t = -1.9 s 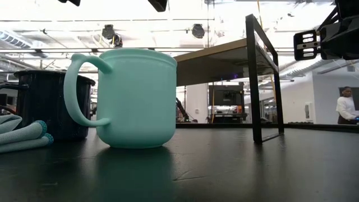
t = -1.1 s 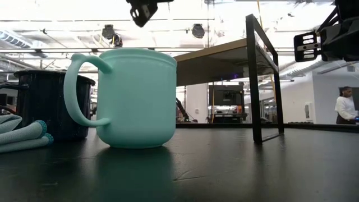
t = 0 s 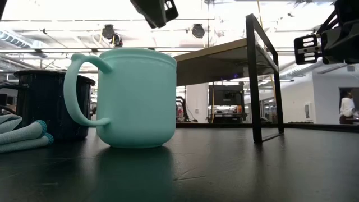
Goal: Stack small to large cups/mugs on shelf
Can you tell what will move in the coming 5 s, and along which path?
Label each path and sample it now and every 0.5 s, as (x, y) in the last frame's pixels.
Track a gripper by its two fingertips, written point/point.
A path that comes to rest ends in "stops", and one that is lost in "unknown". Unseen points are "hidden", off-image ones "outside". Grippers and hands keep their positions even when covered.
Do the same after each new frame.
left gripper: (154, 28)/(161, 26) (161, 33)/(165, 30) (157, 35)/(162, 32) (155, 41)/(160, 38) (155, 49)/(161, 47) (156, 57)/(161, 56) (141, 65)/(154, 70) (141, 68)/(154, 71) (149, 73)/(158, 75) (151, 74)/(160, 75) (154, 76)/(162, 77)
right gripper: (295, 49)/(296, 54) (295, 52)/(296, 57) (295, 52)/(296, 57) (295, 54)/(296, 58) (295, 56)/(296, 60) stops

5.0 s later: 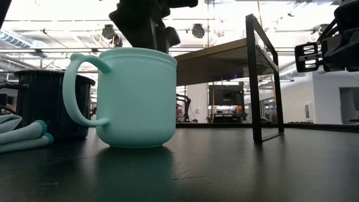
mint green mug: (127, 98) (127, 98) (127, 98) (125, 98) (122, 98) (118, 90) (119, 50) (111, 38) (109, 32) (107, 26) (105, 19)
left gripper: (154, 76)/(162, 77) (149, 82)/(158, 82) (151, 83)/(159, 83) (154, 82)/(158, 81) (152, 81)/(156, 80) (149, 75)/(153, 74) (144, 40)/(148, 40) (134, 30)/(137, 30) (131, 26)/(134, 26) (128, 20)/(131, 20) (123, 14)/(127, 14)

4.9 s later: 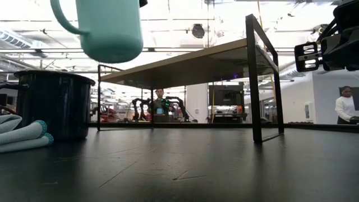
mint green mug: (104, 19) (107, 16) (113, 23) (114, 16) (124, 3) (126, 10) (127, 13) (130, 17) (143, 17) (161, 15) (169, 19)
left gripper: (124, 14)/(127, 14) (121, 12)/(125, 12) (124, 19)/(128, 19) (125, 13)/(128, 13) (130, 1)/(133, 1) (131, 7)/(134, 7) (131, 10)/(134, 10) (134, 13)/(137, 14) (146, 14)/(149, 14) (162, 11)/(165, 12) (169, 16)/(172, 17)

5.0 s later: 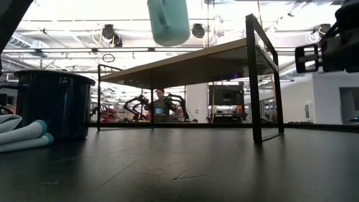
mint green mug: (169, 19) (169, 21) (169, 24) (166, 26) (165, 32) (166, 35) (167, 35) (162, 39) (162, 39) (163, 40) (164, 41)
left gripper: (169, 16)/(172, 17) (169, 18)/(172, 19) (169, 21)/(172, 22) (167, 23)/(170, 24) (167, 30)/(169, 30) (167, 33)/(170, 34) (168, 34)/(171, 34) (164, 38)/(167, 39) stops
right gripper: (296, 58)/(297, 62) (298, 56)/(299, 60) (305, 42)/(306, 46) (303, 46)/(304, 51) (302, 50)/(303, 55) (302, 53)/(303, 57) stops

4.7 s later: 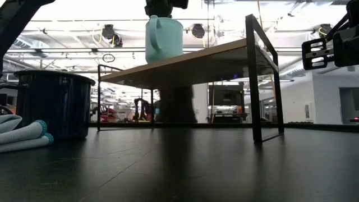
left gripper: (165, 40)/(168, 40) (165, 40)/(168, 41) (165, 41)/(168, 41) (165, 40)/(167, 41) (164, 39)/(166, 41) (164, 37)/(165, 40) (163, 28)/(163, 30) (162, 16)/(160, 18) outside outside outside

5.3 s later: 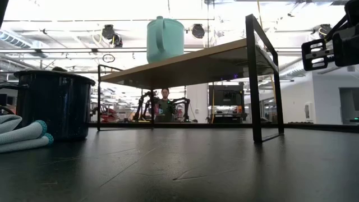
left gripper: outside outside outside (91, 12)/(89, 13) (82, 19)/(80, 22) (78, 38)/(77, 43) (76, 57)/(74, 62) (76, 59)/(74, 64) (76, 60)/(74, 65) (76, 61)/(74, 66) (76, 52)/(74, 58)
right gripper: (302, 55)/(303, 59) (302, 56)/(303, 61) (302, 56)/(303, 61) (302, 56)/(303, 61) (303, 57)/(304, 62) (302, 57)/(304, 62) (301, 48)/(303, 53) (298, 43)/(299, 48) stops

